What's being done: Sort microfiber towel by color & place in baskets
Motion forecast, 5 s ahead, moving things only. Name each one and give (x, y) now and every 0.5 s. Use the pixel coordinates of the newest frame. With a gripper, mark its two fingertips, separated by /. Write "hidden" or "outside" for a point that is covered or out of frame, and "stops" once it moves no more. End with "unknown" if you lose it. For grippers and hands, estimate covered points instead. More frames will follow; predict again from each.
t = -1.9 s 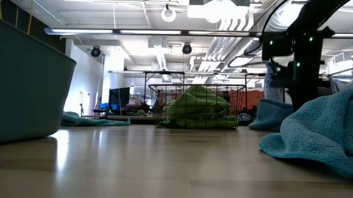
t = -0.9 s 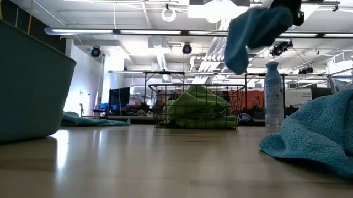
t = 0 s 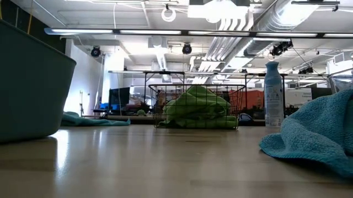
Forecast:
blue microfiber towel: hidden (352, 65) (344, 69) hidden hidden hidden hidden hidden hidden hidden hidden
robot's left gripper: outside outside outside outside outside outside outside outside outside outside (126, 5)/outside
robot's right gripper: outside outside outside outside outside outside outside (297, 13)/(293, 25) outside outside/(237, 1) outside/(239, 3)

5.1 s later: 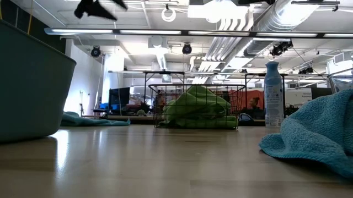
blue microfiber towel: (87, 120) (87, 120) (87, 120) (87, 120) (87, 121) (86, 121) (87, 115) (103, 84) (137, 30) hidden hidden
robot's left gripper: (119, 18)/(128, 8) (80, 73)/(92, 73) (74, 99)/(85, 101) (73, 112)/(84, 114) (70, 118)/(80, 121) (64, 123)/(65, 124) (74, 112)/(74, 112) (97, 63)/(97, 63) (126, 7)/(126, 7) outside outside
robot's right gripper: outside/(239, 4) outside/(239, 8) (238, 1)/(242, 12) (238, 1)/(242, 13) (238, 1)/(243, 13) (238, 1)/(243, 13) (239, 2)/(243, 14) (240, 3)/(244, 15) (240, 4)/(244, 15) (240, 4)/(244, 14) (242, 1)/(246, 12)

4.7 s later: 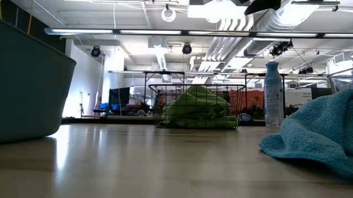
blue microfiber towel: hidden hidden (279, 3) (336, 18) (350, 57) hidden hidden hidden (352, 64) stops
robot's left gripper: outside outside outside outside outside outside outside outside (290, 47)/(298, 28) (247, 14)/(247, 13) outside
robot's right gripper: (240, 4)/(244, 14) outside/(250, 7) outside/(253, 4) outside/(255, 8) (249, 1)/(256, 13) (243, 6)/(252, 18) (245, 4)/(252, 17) (276, 8)/(282, 23) outside/(301, 18) outside/(314, 2) outside

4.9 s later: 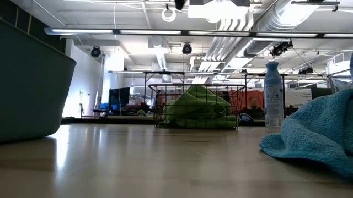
robot's right gripper: outside outside outside outside outside outside outside outside outside outside outside/(255, 24)

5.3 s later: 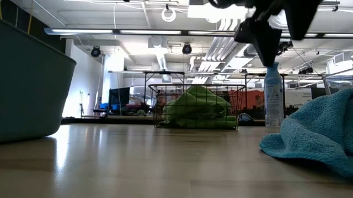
blue microfiber towel: (321, 134) (320, 136) (320, 139) (316, 137) (295, 115) (266, 48) (316, 18) hidden hidden hidden hidden
robot's right gripper: (296, 40)/(270, 64) (346, 87)/(304, 101) outside/(309, 132) (347, 153)/(324, 150) (301, 112)/(301, 112) (276, 11)/(276, 11) outside outside outside outside outside

